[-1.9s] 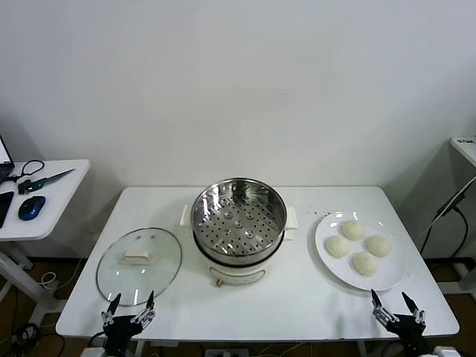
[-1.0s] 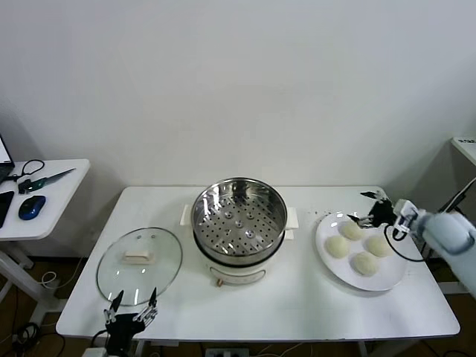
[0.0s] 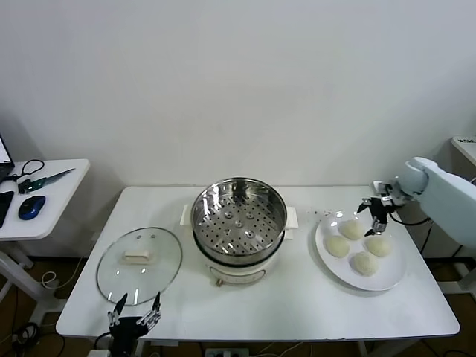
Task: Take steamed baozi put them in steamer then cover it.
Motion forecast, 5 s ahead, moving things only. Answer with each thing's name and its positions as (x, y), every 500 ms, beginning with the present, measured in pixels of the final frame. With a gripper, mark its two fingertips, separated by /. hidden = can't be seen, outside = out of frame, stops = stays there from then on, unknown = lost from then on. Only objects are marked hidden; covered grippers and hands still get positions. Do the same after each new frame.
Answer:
white baozi: (353, 230) (353, 226) (353, 222) (353, 218) (300, 163) (264, 186) (241, 202) (237, 205) stops
robot's right gripper: (357, 216)/(363, 239) (354, 220)/(359, 242) (353, 220)/(358, 238) (335, 180)/(344, 198) (260, 175)/(282, 186) (235, 198)/(257, 201) (230, 203)/(250, 206) (231, 192)/(257, 197) (301, 174)/(322, 195) (344, 215)/(351, 241) (346, 231)/(349, 255)

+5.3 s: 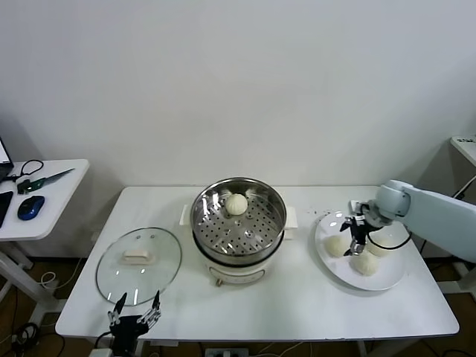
white baozi: (337, 246) (331, 223) (324, 200) (293, 183) (240, 190) (222, 210) (218, 216) (214, 222) stops
robot's right gripper: (340, 236)/(342, 259) (335, 234)/(336, 254) (326, 196)/(330, 217) (263, 162)/(267, 187) (223, 194)/(227, 217) (212, 208)/(216, 230) (209, 207)/(214, 232) (267, 186)/(277, 212) (352, 211)/(363, 238) (368, 238)/(377, 265) (367, 249)/(373, 276)

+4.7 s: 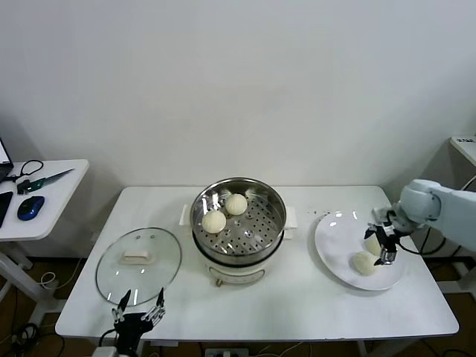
white baozi: (365, 263) (365, 263) (359, 242) (319, 199) (267, 203) (244, 230) (238, 243) stops
robot's right gripper: (368, 245)/(376, 271) (365, 253)/(371, 276) (356, 234)/(363, 254) (295, 170)/(313, 187) (241, 215)/(266, 221) (231, 241)/(255, 243) (224, 240)/(253, 243) (271, 203)/(299, 218) (363, 196)/(378, 221) (385, 219)/(395, 244) (380, 231)/(387, 256)

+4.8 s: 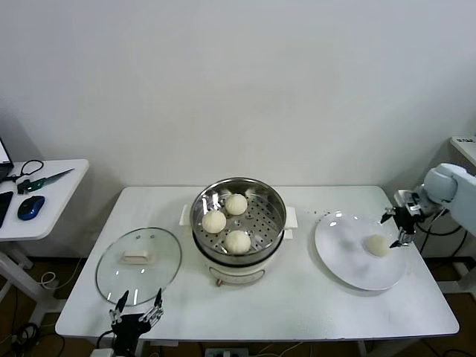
white baozi: (379, 245) (377, 237) (374, 229) (322, 185) (282, 196) (265, 215) (262, 219) stops
robot's left gripper: (128, 290)/(160, 287) (128, 290)/(160, 288) (127, 289)/(159, 287) (130, 286)/(162, 283) (128, 282)/(160, 280) (125, 282)/(157, 279) (124, 282)/(156, 279) (122, 281)/(154, 277) (122, 275)/(155, 272) (122, 262)/(154, 262) (105, 252)/(139, 258)
robot's right gripper: (382, 228)/(390, 253) (379, 237)/(385, 257) (374, 220)/(378, 238) (310, 169)/(315, 189) (271, 194)/(276, 215) (266, 208)/(271, 228) (263, 207)/(268, 230) (260, 193)/(264, 219) (286, 143)/(271, 167) (324, 151)/(300, 167) (375, 229)/(346, 234)

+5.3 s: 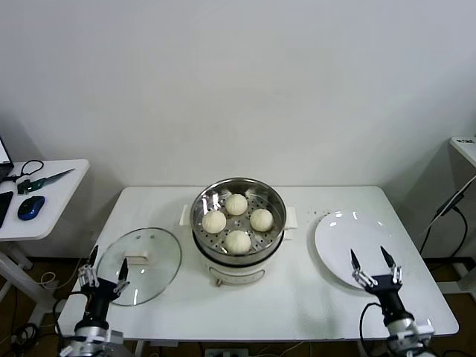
glass lid with white handle: (139, 266) (139, 266) (139, 266) (139, 266) (138, 264) (131, 254) (153, 240) (182, 224) (210, 208) (244, 212) (243, 216)
robot's left gripper: (98, 245)/(126, 258) (117, 253)/(129, 267) (127, 248)/(133, 262) (129, 239)/(133, 252) (130, 244)/(132, 249) (124, 237)/(125, 239) (105, 201)/(106, 203) (141, 186)/(142, 188) (197, 182)/(198, 184) (234, 186)/(234, 188) (234, 189)/(234, 191)
robot's right gripper: (380, 256)/(350, 258) (377, 277)/(347, 278) (379, 286)/(347, 286) (381, 288)/(348, 288) (377, 286)/(344, 287) (381, 284)/(348, 284) (381, 283)/(348, 283) (378, 279)/(346, 279) (377, 277)/(344, 278) (381, 279)/(349, 279) (383, 280)/(350, 279)

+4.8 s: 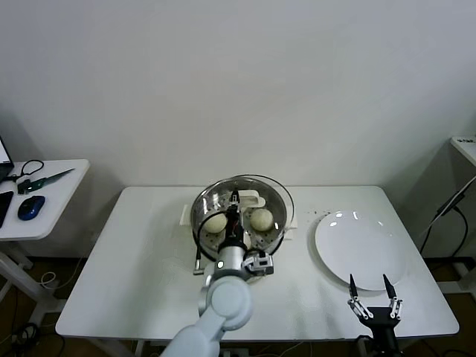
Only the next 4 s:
robot's left gripper: (235, 189)/(236, 190) (231, 192)/(231, 194) (231, 193)/(231, 195) (230, 191)/(234, 205) (219, 186)/(242, 208) (144, 206)/(179, 214) (124, 248)/(157, 249) (120, 263)/(152, 262) (119, 266)/(152, 265)

